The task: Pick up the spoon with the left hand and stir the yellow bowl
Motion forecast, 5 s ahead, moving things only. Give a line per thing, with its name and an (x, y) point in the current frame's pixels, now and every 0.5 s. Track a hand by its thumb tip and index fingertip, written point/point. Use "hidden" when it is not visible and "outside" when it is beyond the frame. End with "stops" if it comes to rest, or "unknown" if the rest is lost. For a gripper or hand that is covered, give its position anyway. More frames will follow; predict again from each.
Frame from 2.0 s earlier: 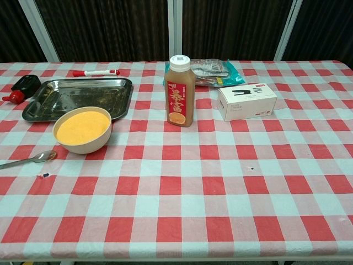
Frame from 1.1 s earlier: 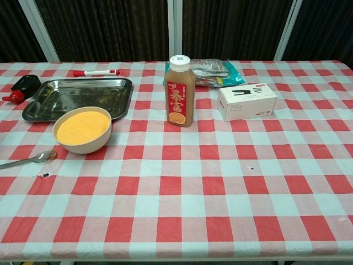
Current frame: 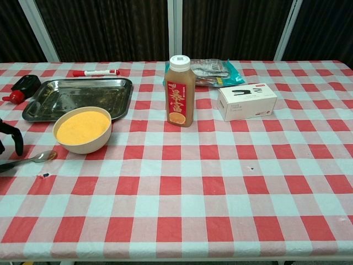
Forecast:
metal spoon: (29, 160) (29, 160) (29, 161) (23, 159) (8, 117) (58, 112) (70, 116) (75, 119) stops
left robot hand: (13, 166)/(20, 155) (14, 168)/(18, 158) (15, 166)/(19, 160) (12, 162)/(16, 157) (0, 119)/(0, 114) (47, 112)/(53, 107) (60, 115)/(65, 110) (63, 114)/(71, 108) (63, 122)/(67, 114) (63, 123)/(65, 116) (63, 123)/(65, 118)

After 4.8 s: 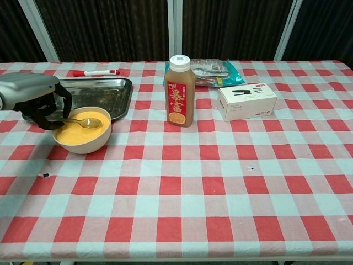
metal spoon: (74, 121) (73, 121) (65, 115) (56, 107) (59, 109) (64, 113) (68, 119) (62, 110) (64, 101) (67, 103) (70, 113)
left robot hand: (63, 124)/(66, 118) (63, 123)/(65, 118) (52, 112)/(55, 107) (42, 100)/(45, 95) (46, 101)/(50, 97) (52, 106)/(56, 101) (57, 114)/(61, 110) (50, 105)/(54, 100) (50, 93)/(55, 89) (54, 94)/(58, 90) (56, 105)/(62, 100)

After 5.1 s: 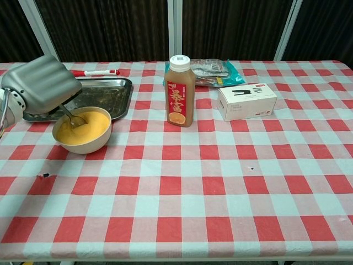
metal spoon: (71, 116) (70, 120) (65, 112) (63, 102) (65, 102) (62, 104) (60, 104) (64, 97) (55, 96) (56, 97) (60, 93)
left robot hand: (57, 109)/(62, 104) (58, 115)/(63, 110) (53, 105)/(57, 101) (48, 92)/(53, 87) (51, 92)/(56, 87) (50, 94)/(55, 89) (49, 94)/(55, 89) (52, 87)/(58, 82) (44, 87)/(50, 82) (45, 87)/(50, 82) (46, 82)/(52, 77)

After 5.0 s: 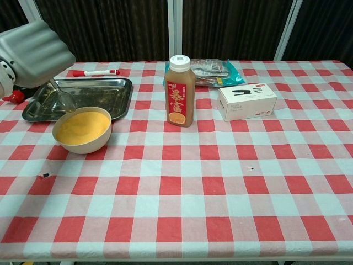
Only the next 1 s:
metal spoon: (60, 93) (67, 86) (69, 95)
left robot hand: (46, 82)/(52, 77) (55, 83)/(59, 78) (59, 87)/(66, 78)

